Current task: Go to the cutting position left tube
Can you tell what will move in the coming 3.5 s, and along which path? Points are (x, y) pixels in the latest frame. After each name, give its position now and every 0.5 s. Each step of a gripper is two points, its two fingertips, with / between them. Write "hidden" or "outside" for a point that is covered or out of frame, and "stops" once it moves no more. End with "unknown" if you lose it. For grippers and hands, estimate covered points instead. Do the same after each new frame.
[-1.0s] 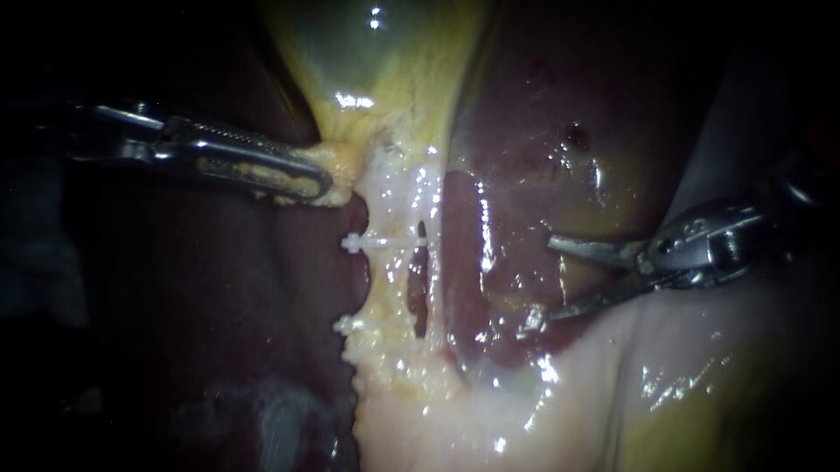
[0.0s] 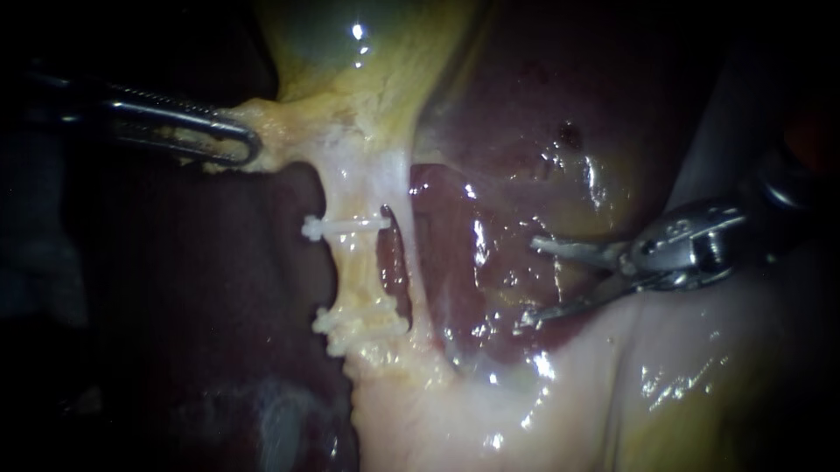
pale tube with white clips: (358, 262) (358, 264) (359, 265) (359, 265) (359, 266) (357, 266) (349, 267) (324, 269)
right gripper: (533, 243)/(522, 320) (437, 243)/(428, 317) (381, 242)/(373, 311) (384, 238)/(377, 299) (374, 243)/(358, 294) (341, 250)/(320, 295) (289, 250)/(282, 307) (249, 269)/(249, 329)

